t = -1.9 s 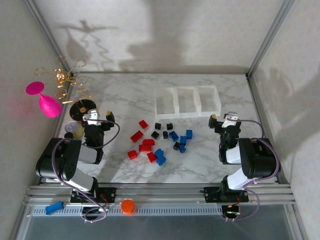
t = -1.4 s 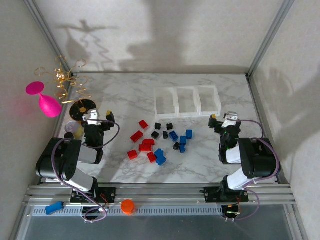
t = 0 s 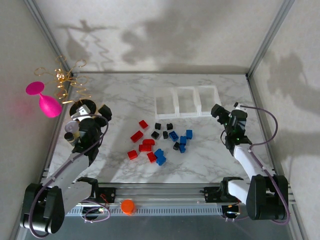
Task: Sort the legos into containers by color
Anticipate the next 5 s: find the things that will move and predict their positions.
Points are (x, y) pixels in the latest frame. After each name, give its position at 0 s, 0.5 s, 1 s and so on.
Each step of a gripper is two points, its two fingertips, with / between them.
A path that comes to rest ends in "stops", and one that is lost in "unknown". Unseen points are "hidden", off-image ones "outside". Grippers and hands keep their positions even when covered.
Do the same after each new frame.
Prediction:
black lego brick: (166, 134) (166, 134) (166, 134) hidden hidden hidden hidden hidden hidden (161, 104) (161, 104)
robot's left gripper: (89, 115)/(103, 106) (110, 122)/(124, 115) (125, 135)/(140, 130) (126, 139)/(141, 133) (125, 139)/(140, 133) (124, 138)/(140, 133) (126, 134)/(141, 128) (130, 127)/(147, 122) (134, 125)/(151, 120) (133, 124)/(149, 119) (133, 136)/(148, 130)
robot's right gripper: (218, 106)/(232, 114) (194, 115)/(209, 120) (169, 134)/(183, 132) (162, 135)/(171, 134) (163, 134)/(169, 133) (164, 132)/(167, 131) (163, 127)/(166, 126) (165, 103)/(169, 102) (161, 103)/(168, 102) (165, 102)/(174, 101) (171, 130)/(182, 128)

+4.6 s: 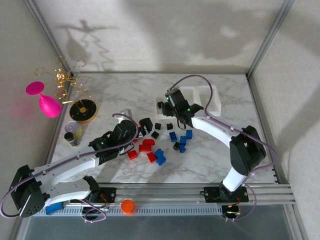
black lego brick: (170, 127) (170, 127) hidden hidden hidden hidden hidden (166, 104) stops
robot's left gripper: (132, 125)/(148, 120) (133, 137)/(148, 131) (133, 137)/(147, 130) (133, 137)/(148, 131) (134, 131)/(149, 125) (131, 123)/(147, 116) (131, 122)/(147, 116) (133, 123)/(148, 117) (135, 131)/(149, 125) (140, 140)/(155, 136) (139, 142)/(154, 137)
robot's right gripper: (166, 107)/(176, 105) (170, 130)/(181, 129) (166, 127)/(175, 126) (167, 124)/(171, 123) (164, 112)/(169, 111) (161, 99)/(166, 98) (163, 98)/(169, 97) (164, 93)/(172, 92) (173, 112)/(183, 111) (174, 139)/(184, 139) (172, 149)/(180, 149)

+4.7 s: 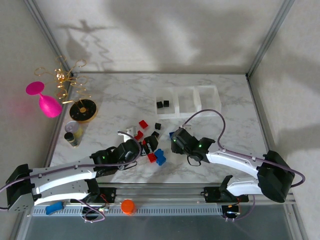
robot's left gripper: (140, 142)/(155, 138) (138, 142)/(153, 137) (136, 142)/(151, 137) (133, 142)/(148, 136) (133, 142)/(148, 136) (129, 136)/(145, 130) (123, 130)/(139, 124) (125, 130)/(141, 124) (126, 130)/(141, 124) (124, 137)/(138, 130) (121, 140)/(134, 132)
robot's right gripper: (175, 144)/(184, 144) (171, 150)/(179, 150) (171, 145)/(179, 146) (172, 144)/(177, 145) (172, 142)/(176, 142) (174, 121)/(178, 121) (168, 104)/(172, 104) (165, 101)/(173, 100) (160, 110)/(170, 109) (153, 132)/(165, 131) (151, 134)/(163, 135)

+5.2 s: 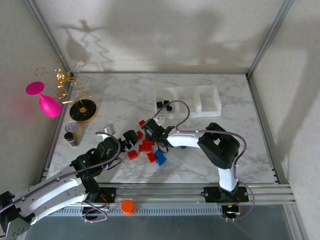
robot's left gripper: (121, 140)/(134, 132) (120, 140)/(133, 132) (120, 140)/(134, 132) (125, 134)/(140, 127) (131, 130)/(146, 124) (131, 129)/(147, 123) (129, 129)/(143, 122) (123, 135)/(137, 128) (120, 137)/(134, 129) stops
robot's right gripper: (150, 133)/(161, 133) (154, 133)/(161, 134) (156, 127)/(163, 127) (165, 104)/(171, 105) (164, 99)/(172, 99) (162, 98)/(172, 97) (156, 109)/(168, 108) (152, 125)/(165, 125) (152, 123)/(161, 123) (154, 122)/(160, 122) (155, 121)/(160, 121)

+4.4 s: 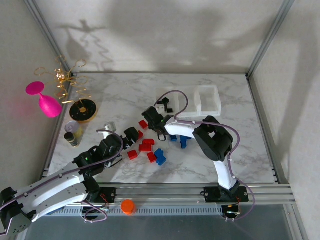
robot's left gripper: (120, 137)/(134, 129) (120, 137)/(134, 129) (122, 136)/(136, 129) (126, 132)/(141, 125) (130, 131)/(145, 124) (131, 131)/(146, 125) (136, 137)/(150, 132) (137, 140)/(151, 134) (136, 140)/(151, 134) stops
robot's right gripper: (153, 122)/(160, 122) (155, 122)/(160, 122) (156, 113)/(161, 113) (163, 97)/(168, 97) (162, 96)/(169, 96) (163, 96)/(173, 96) (166, 125)/(178, 123) (165, 135)/(177, 133) (165, 134)/(175, 132) (160, 138)/(170, 135) (164, 140)/(170, 138)

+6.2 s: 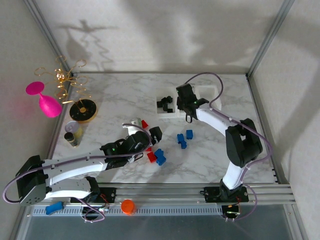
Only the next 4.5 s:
blue lego brick: (189, 134) (189, 134) (189, 134) (189, 134) hidden hidden hidden hidden hidden (186, 101)
robot's left gripper: (141, 134)/(157, 129) (141, 133)/(156, 127) (142, 131)/(158, 126) (144, 136)/(160, 131) (144, 140)/(159, 134) (144, 140)/(159, 135) (143, 139)/(159, 134) (143, 133)/(159, 128) (141, 128)/(156, 122) (142, 128)/(157, 122)
robot's right gripper: (183, 102)/(188, 102) (184, 101)/(192, 101) (185, 99)/(195, 100) (185, 120)/(197, 121) (187, 136)/(198, 136) (187, 134)/(195, 134) (189, 132)/(194, 132) (189, 107)/(194, 108) (185, 100)/(190, 101) (184, 94)/(193, 95)

